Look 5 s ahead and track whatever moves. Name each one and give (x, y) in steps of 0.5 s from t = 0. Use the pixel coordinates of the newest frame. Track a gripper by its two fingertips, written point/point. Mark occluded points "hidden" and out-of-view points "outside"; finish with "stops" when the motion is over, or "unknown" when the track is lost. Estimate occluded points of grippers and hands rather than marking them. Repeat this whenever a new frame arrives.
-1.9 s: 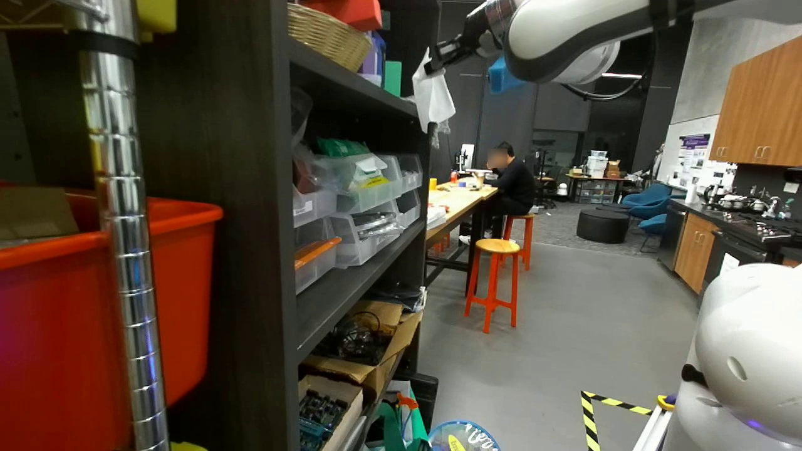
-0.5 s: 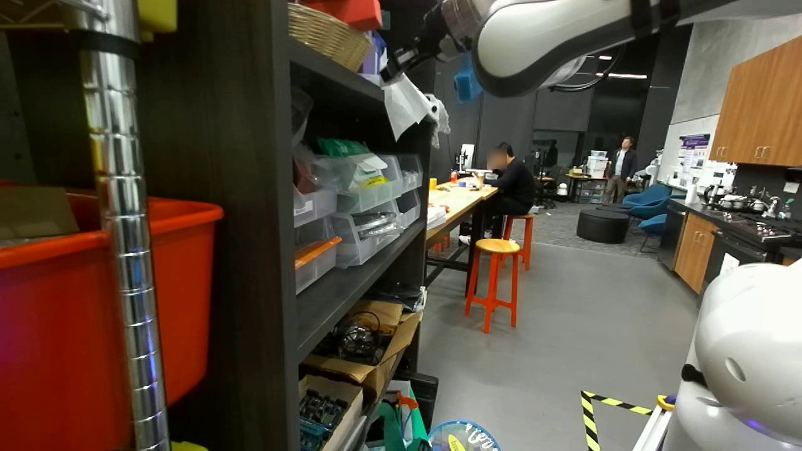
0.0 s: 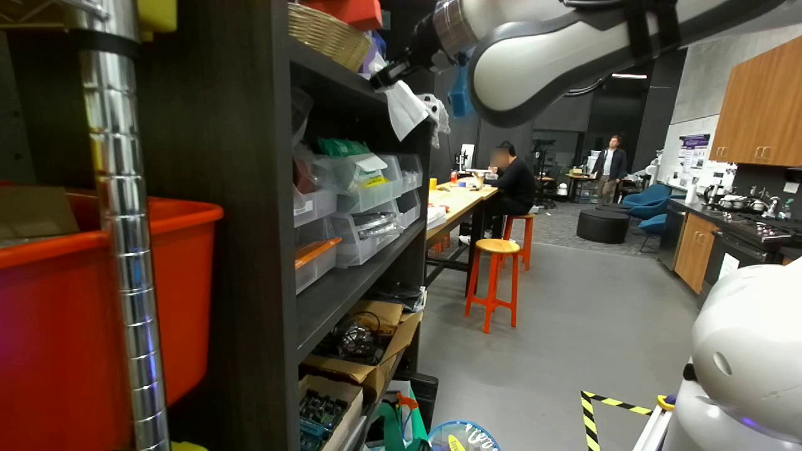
white paper towel: (400, 101) (393, 111) (383, 127) (404, 133) (425, 139) (443, 131) (447, 100) (438, 89) (423, 96) (415, 107) (410, 100)
gripper: (374, 84)/(373, 84) (366, 91)/(366, 91) (361, 99)/(360, 100) (369, 110)/(369, 111) (410, 117)/(409, 117) (434, 107)/(433, 107) (441, 74)/(440, 74) (432, 59)/(432, 59) (419, 67)/(418, 67) (402, 82)/(402, 82) (387, 86)/(386, 86)

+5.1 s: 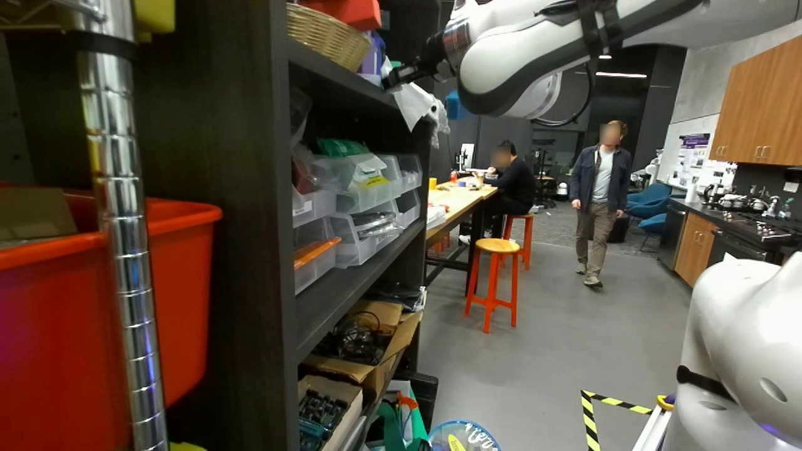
white paper towel: (409, 96) (404, 98) (396, 92) (390, 89) (383, 96) (390, 112) (417, 140) (429, 148) (430, 145) (426, 137) (424, 121)
gripper: (384, 85)/(384, 85) (380, 87)/(380, 87) (371, 82)/(370, 82) (360, 75)/(359, 76) (354, 85)/(353, 86) (365, 93)/(364, 94) (405, 116)/(405, 117) (423, 130)/(423, 130) (428, 122)/(428, 122) (420, 112)/(419, 113) (418, 94)/(418, 94)

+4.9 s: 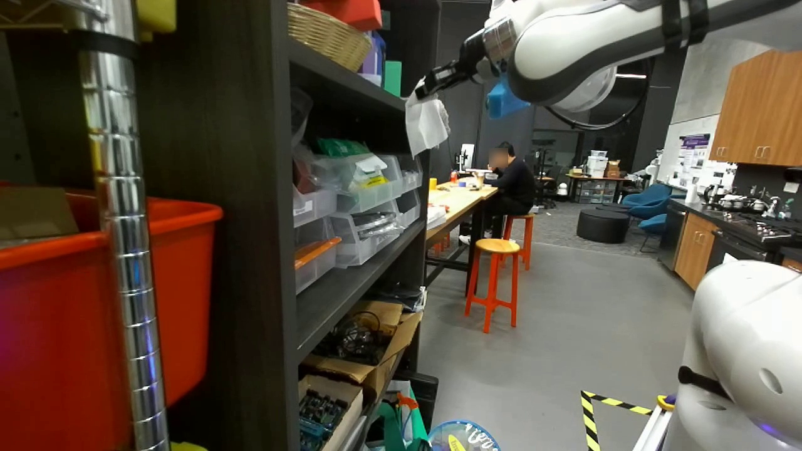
white paper towel: (424, 123) (424, 109) (406, 95) (408, 90) (411, 85) (430, 102) (432, 114) (412, 117) (402, 117) (396, 113) (378, 126)
gripper: (418, 96)/(417, 96) (418, 83)/(417, 83) (403, 63)/(402, 63) (408, 51)/(408, 51) (412, 51)/(412, 51) (431, 78)/(430, 78) (431, 87)/(430, 87) (399, 91)/(399, 91) (381, 95)/(381, 95) (373, 88)/(372, 88) (356, 93)/(355, 94)

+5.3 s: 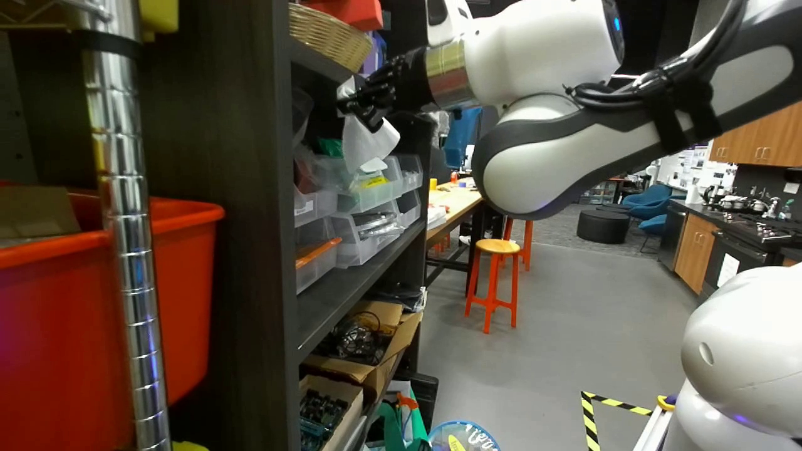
white paper towel: (366, 134) (371, 143) (397, 150) (421, 156) (405, 154) (378, 165) (374, 171) stops
gripper: (340, 106)/(340, 106) (346, 117)/(346, 118) (390, 133)/(389, 134) (409, 135)/(408, 135) (393, 132)/(392, 132) (363, 145)/(363, 146) (364, 154)/(360, 156) (386, 148)/(373, 155) (398, 146)/(381, 155) (401, 145)/(384, 154) (407, 163)/(393, 177)

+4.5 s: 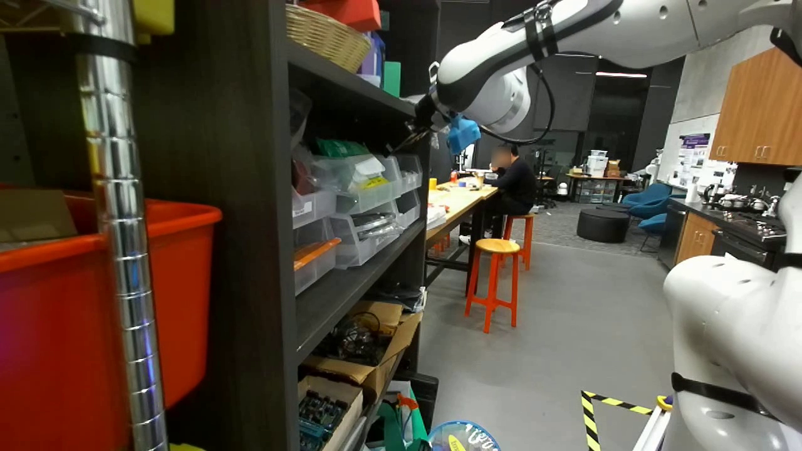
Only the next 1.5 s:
gripper: (401, 146)/(384, 155) (408, 165)/(394, 180) (439, 203)/(428, 222) (467, 241)/(461, 261)

